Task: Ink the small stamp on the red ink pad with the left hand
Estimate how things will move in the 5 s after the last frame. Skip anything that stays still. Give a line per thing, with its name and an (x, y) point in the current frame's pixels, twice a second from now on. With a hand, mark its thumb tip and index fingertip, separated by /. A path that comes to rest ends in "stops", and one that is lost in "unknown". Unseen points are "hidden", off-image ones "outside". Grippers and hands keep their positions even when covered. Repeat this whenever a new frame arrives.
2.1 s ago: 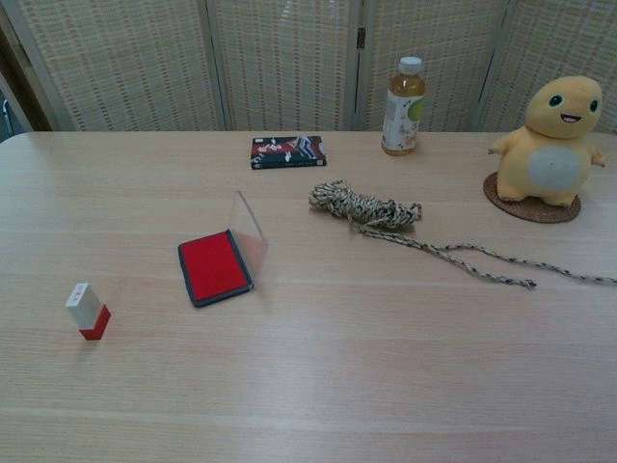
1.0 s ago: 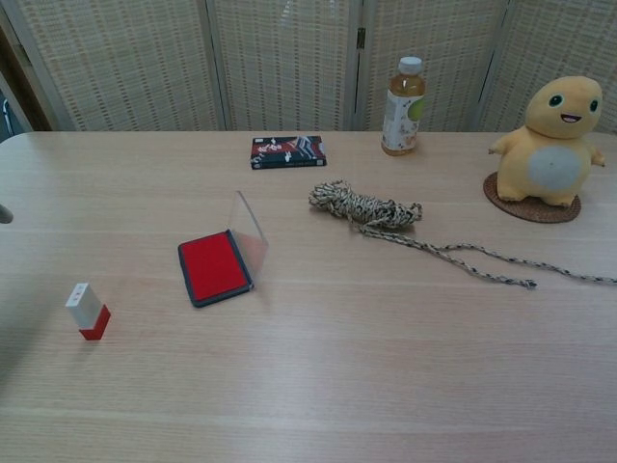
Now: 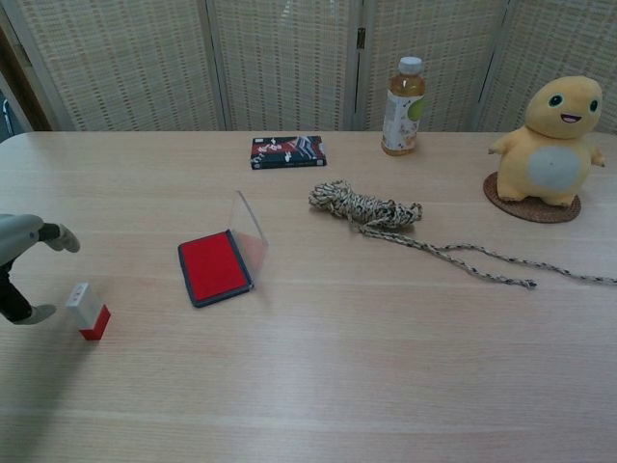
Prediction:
small white and red stamp: (89, 312) (89, 312) (89, 312) (89, 312) (89, 312) (87, 314) (80, 314) (83, 294) (105, 259) (151, 246) (186, 244)
left robot hand: (55, 309)/(76, 249) (61, 310)/(79, 255) (72, 315)/(89, 264) (76, 320)/(94, 275) (79, 324)/(97, 286) (78, 325)/(93, 293) (75, 323)/(87, 293) (81, 302)/(90, 274) (103, 265)/(113, 239) (150, 251)/(160, 228) (185, 248)/(195, 227)

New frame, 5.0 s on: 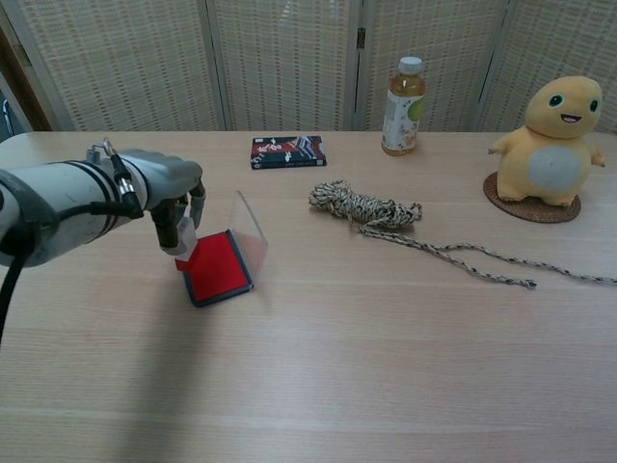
small white and red stamp: (186, 244) (201, 251) (208, 260) (208, 264) (191, 259) (158, 256) (145, 267) (143, 276) (144, 281) (155, 279) (155, 279)
left robot hand: (185, 248)/(195, 227) (200, 254)/(210, 233) (208, 264)/(218, 242) (209, 271)/(220, 248) (191, 265)/(202, 242) (157, 264)/(168, 240) (142, 275)/(154, 251) (141, 284)/(152, 260) (142, 288)/(152, 264) (131, 274)/(157, 216) (111, 254)/(140, 184)

